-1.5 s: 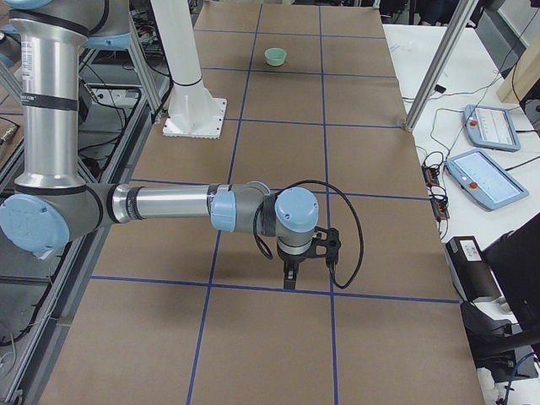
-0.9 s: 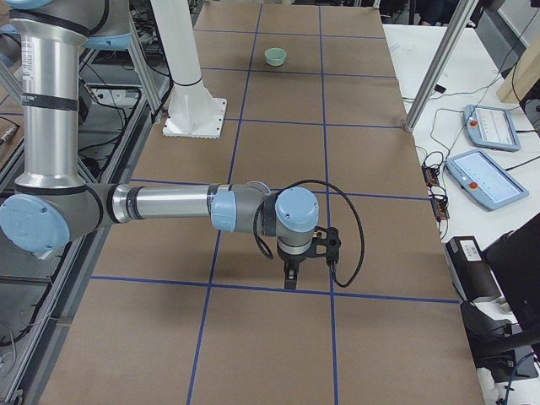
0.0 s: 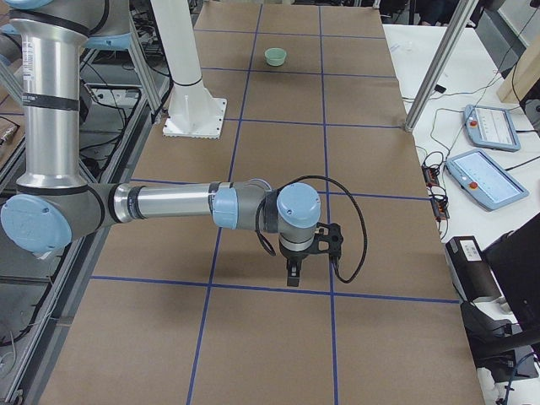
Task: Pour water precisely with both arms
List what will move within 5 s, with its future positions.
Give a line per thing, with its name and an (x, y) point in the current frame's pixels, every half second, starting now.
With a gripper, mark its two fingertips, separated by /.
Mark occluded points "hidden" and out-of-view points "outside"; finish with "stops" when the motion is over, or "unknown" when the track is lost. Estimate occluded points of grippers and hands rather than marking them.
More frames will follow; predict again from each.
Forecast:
pale green bowl: (275, 57) (275, 57) (275, 57) (275, 57) (274, 57) (273, 57) (280, 58) (293, 60) (298, 75) (301, 94) (305, 114)
robot's left gripper: outside/(305, 1) (296, 20)/(296, 26) (282, 39)/(281, 45) (277, 44)/(276, 52) (275, 48)/(274, 55) (274, 54)/(274, 55) (275, 46)/(275, 47) (291, 51)/(291, 51) (295, 79)/(296, 80) (301, 107)/(301, 107) (302, 114)/(302, 115)

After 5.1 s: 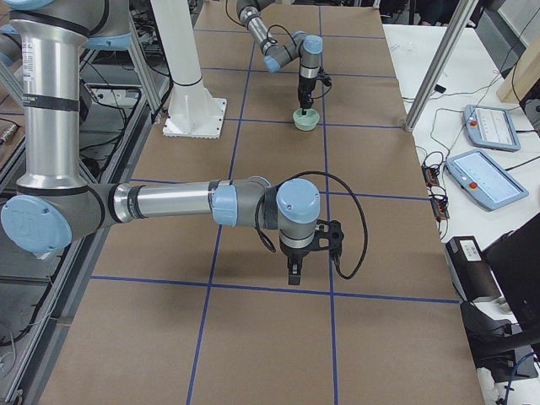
robot's left gripper: (303, 113)/(304, 115) (314, 88)/(322, 96) (314, 55)/(321, 61) (310, 47)/(316, 53) (308, 46)/(314, 52) (307, 43)/(311, 51) stops
robot's right gripper: (295, 247)/(294, 278) (303, 231)/(305, 261) (309, 199)/(308, 229) (292, 188)/(289, 214) (282, 180)/(276, 203) (276, 174)/(269, 193) (269, 171)/(263, 188) (265, 179)/(260, 196) (266, 194)/(261, 213) (267, 199)/(264, 217) (268, 202)/(265, 220)

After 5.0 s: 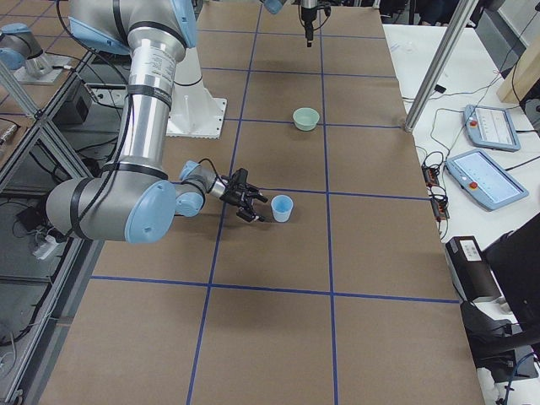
light blue cup: (282, 208) (283, 209) (284, 210) (284, 210) (284, 210) (290, 206) (302, 183) (314, 158) (322, 133) (309, 116) (304, 114)
robot's left gripper: (307, 40)/(308, 48) (307, 40)/(309, 49) (307, 41)/(309, 49) (307, 41)/(309, 50) (307, 41)/(309, 50) (307, 42)/(309, 50) (307, 41)/(310, 50) (307, 41)/(310, 50) (308, 41)/(310, 50) (310, 39)/(311, 48) (317, 32)/(317, 41)
robot's right gripper: (268, 202)/(265, 220) (274, 204)/(271, 221) (280, 209)/(278, 226) (283, 206)/(282, 223) (287, 208)/(285, 225) (295, 204)/(293, 220) (305, 201)/(305, 214) (318, 175)/(322, 188) (323, 133)/(329, 145) (305, 115)/(314, 126) (293, 108)/(302, 117)

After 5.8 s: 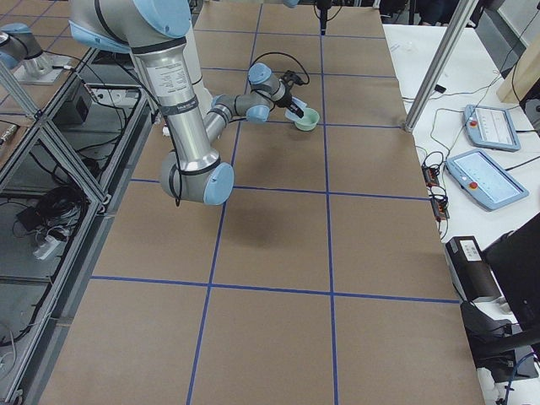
light blue cup: (295, 110) (295, 112) (295, 115) (295, 117) (295, 117) (296, 118) (298, 116) (303, 111) (308, 105) (309, 121) (309, 150)
robot's right gripper: (293, 110)/(302, 117) (292, 116)/(302, 123) (292, 117)/(302, 123) (291, 118)/(302, 123) (292, 119)/(302, 124) (293, 119)/(303, 123) (292, 120)/(303, 124) (295, 114)/(306, 118) (302, 108)/(312, 115) (312, 99)/(322, 108) (317, 122)/(325, 134)

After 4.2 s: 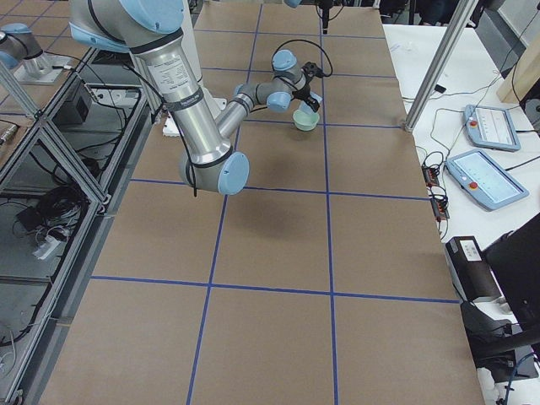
light blue cup: (310, 103) (309, 132) (309, 161) (306, 187) (296, 205) (286, 224) (280, 223) (273, 219) (270, 217) stops
robot's right gripper: (306, 104)/(316, 111) (315, 102)/(324, 112) (316, 140)/(323, 152) (307, 200)/(312, 215) (300, 226)/(304, 243) (290, 223)/(295, 240) (278, 214)/(286, 230) (272, 211)/(280, 226) (269, 213)/(278, 228) stops

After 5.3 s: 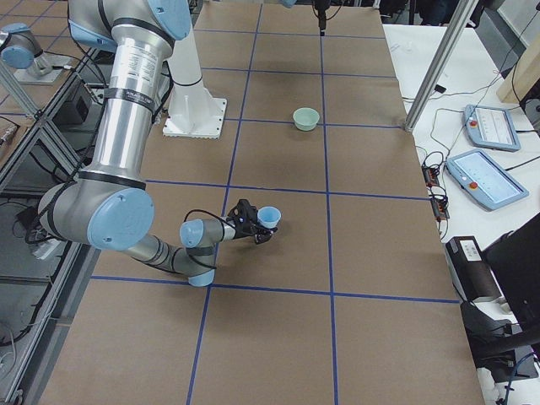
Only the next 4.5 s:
robot's left gripper: (320, 29)/(321, 37) (320, 29)/(321, 37) (320, 29)/(321, 37) (320, 29)/(321, 38) (320, 29)/(321, 38) (320, 29)/(321, 37) (320, 29)/(321, 37) (321, 35)/(323, 43) (307, 63)/(310, 70) (298, 92)/(301, 100)
robot's right gripper: (268, 215)/(277, 229) (269, 214)/(277, 228) (267, 212)/(277, 230) (266, 210)/(277, 230) (264, 208)/(276, 227) (266, 197)/(280, 216) (306, 176)/(321, 197) (338, 182)/(349, 207) (327, 227)/(331, 254) (309, 247)/(312, 275)

